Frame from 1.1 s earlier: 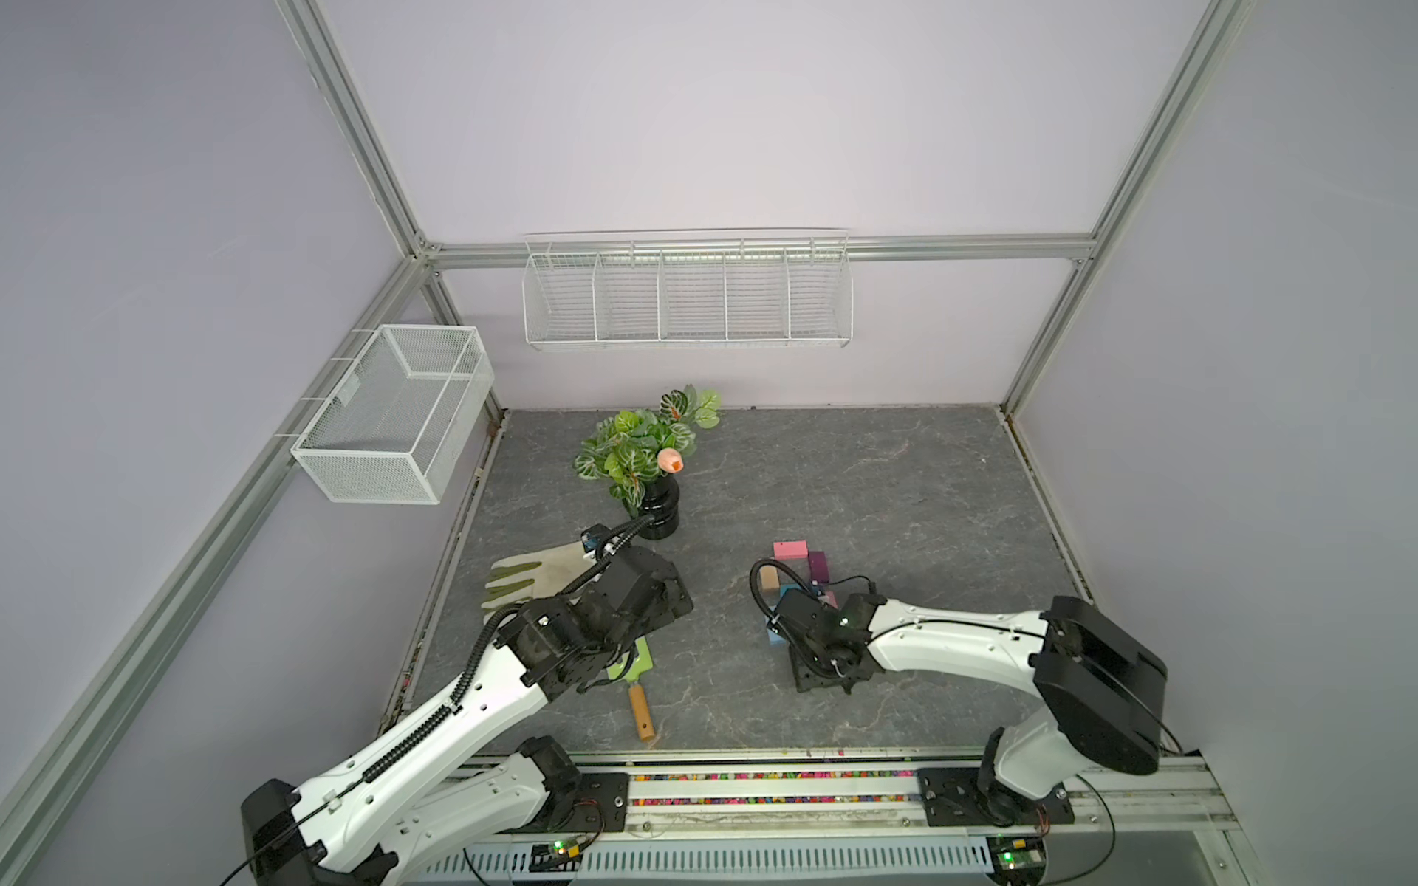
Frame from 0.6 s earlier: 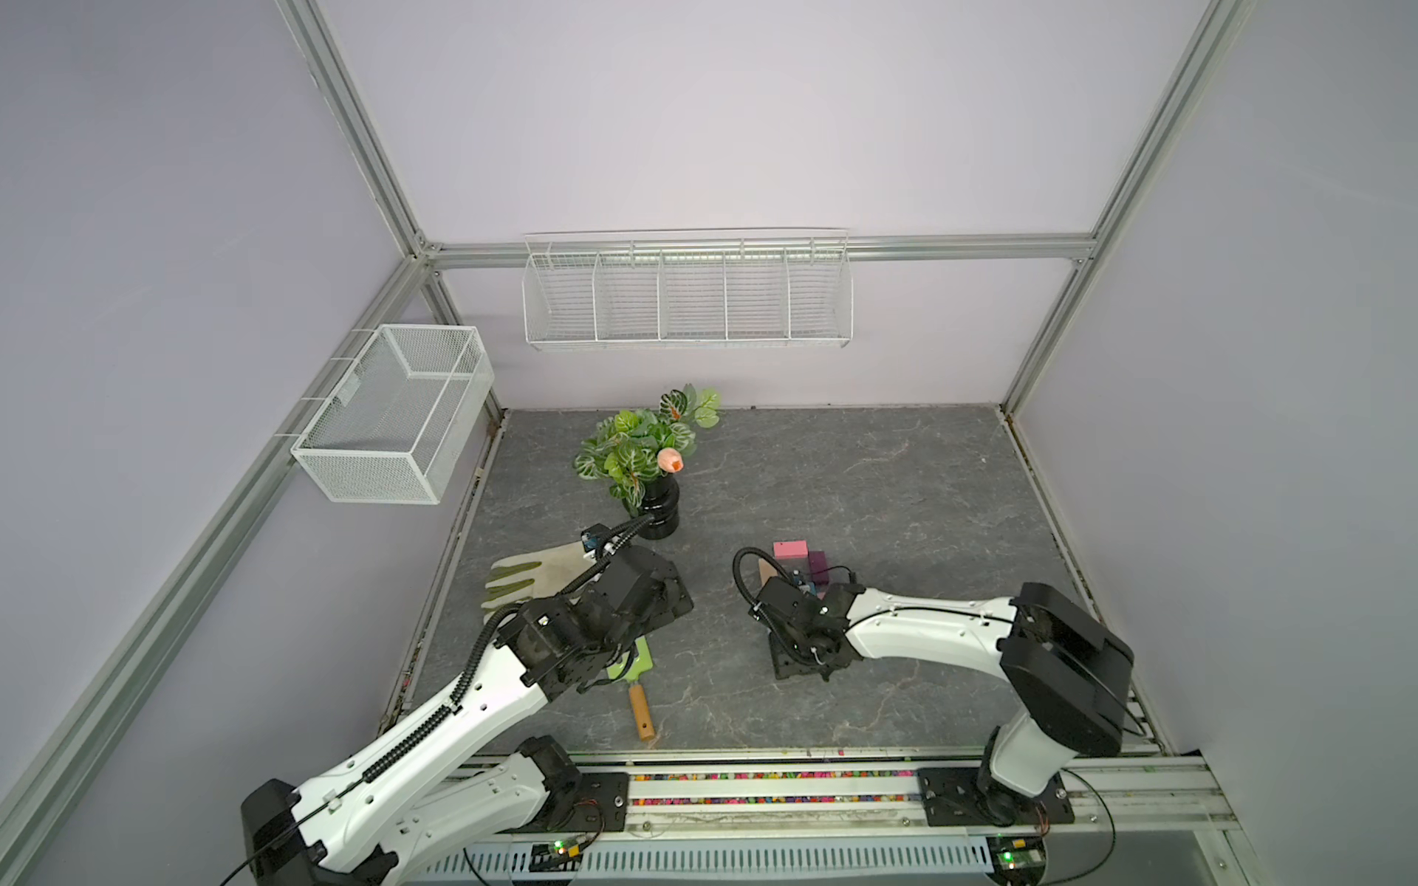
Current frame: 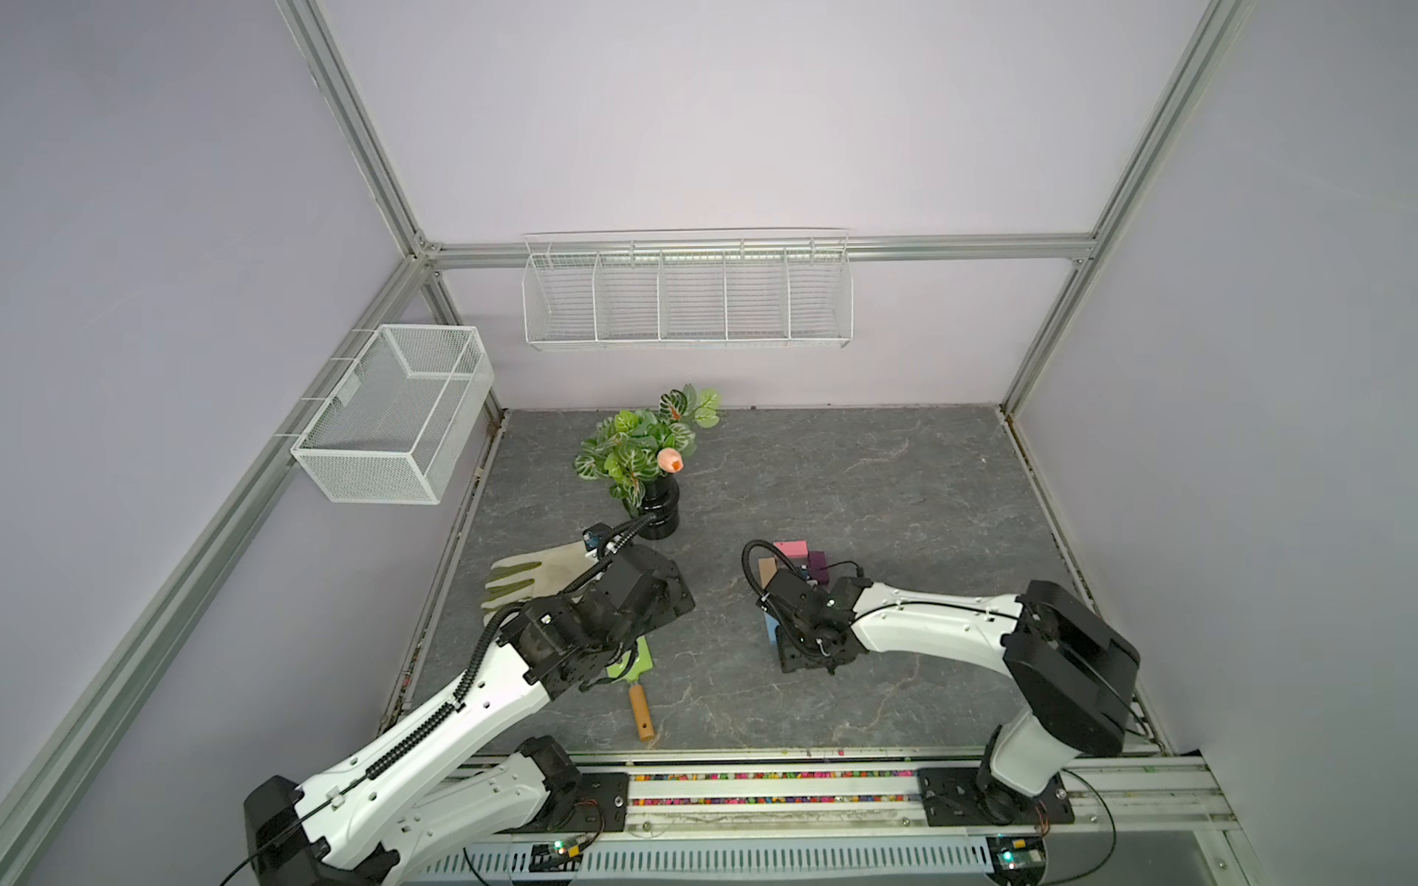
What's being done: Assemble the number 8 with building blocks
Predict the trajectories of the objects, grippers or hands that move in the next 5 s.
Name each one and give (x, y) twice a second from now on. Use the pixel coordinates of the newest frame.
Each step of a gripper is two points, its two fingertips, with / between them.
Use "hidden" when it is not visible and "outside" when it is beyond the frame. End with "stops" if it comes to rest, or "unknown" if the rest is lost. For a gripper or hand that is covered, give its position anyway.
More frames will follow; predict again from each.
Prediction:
robot's right gripper: (786, 651)/(820, 646) (795, 651)/(842, 645) (811, 650)/(857, 646) (846, 656)/(847, 656) (835, 653)/(837, 653) (823, 646)/(825, 646) (792, 650)/(793, 650) (778, 654)/(779, 653) (788, 648)/(789, 647) (792, 629)/(794, 629) (837, 632)/(838, 632)

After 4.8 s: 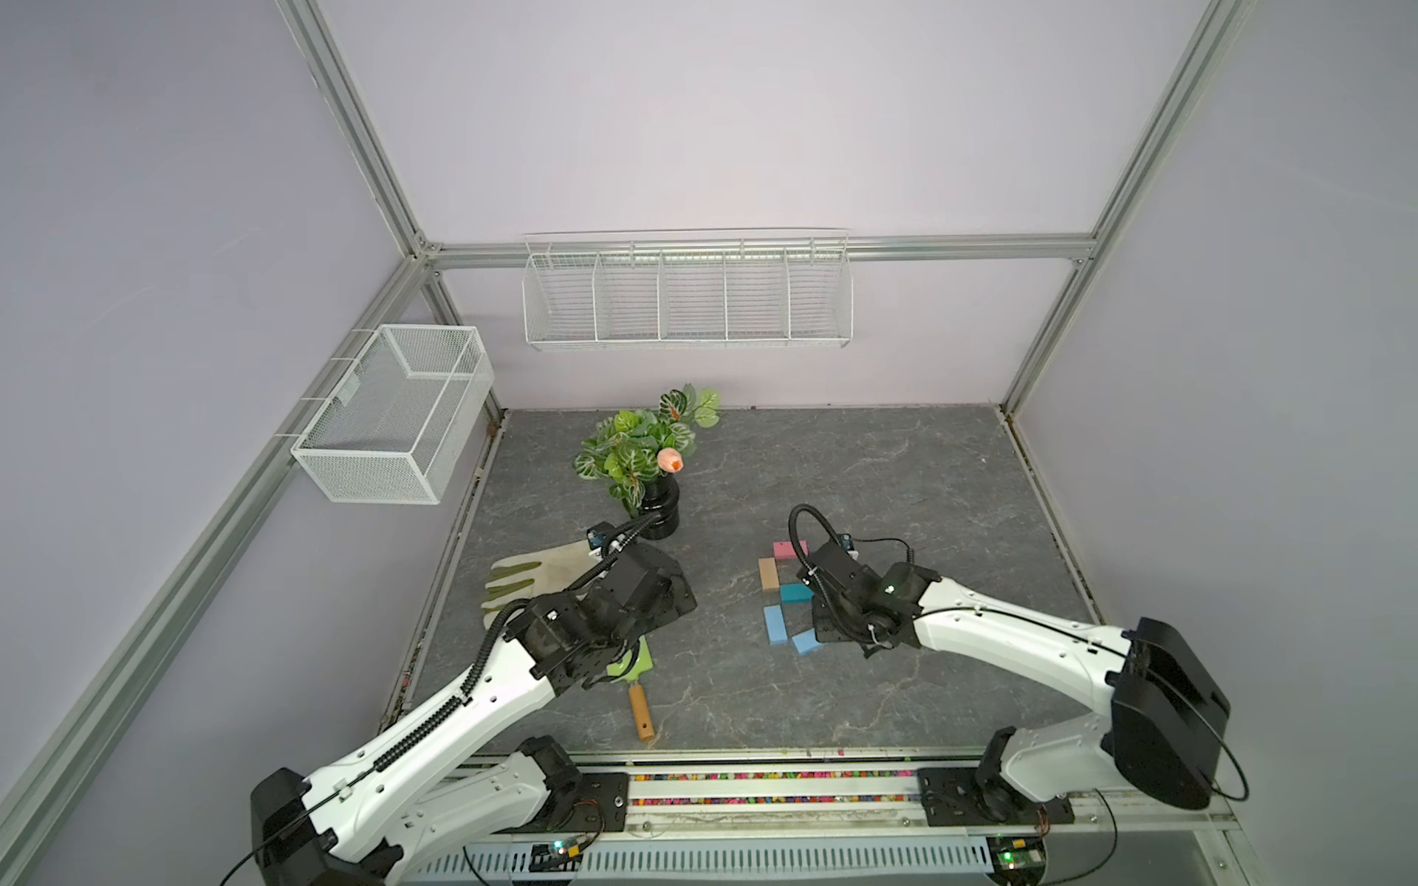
robot's left gripper: (625, 605)/(683, 579) (627, 604)/(685, 579) (627, 604)/(685, 579) (627, 604)/(686, 579) (628, 602)/(687, 577) (619, 597)/(677, 571) (562, 536)/(632, 520) (524, 551)/(589, 536) (533, 566)/(593, 555) (546, 545)/(602, 540) (544, 519)/(599, 513)
robot's right gripper: (832, 614)/(833, 614) (829, 652)/(830, 652) (808, 653)/(809, 653) (801, 649)/(802, 649) (825, 609)/(858, 609) (874, 595)/(934, 601) (924, 557)/(982, 559) (952, 555)/(1005, 565) (915, 538)/(962, 535) (912, 535)/(959, 530) (914, 524)/(961, 520)

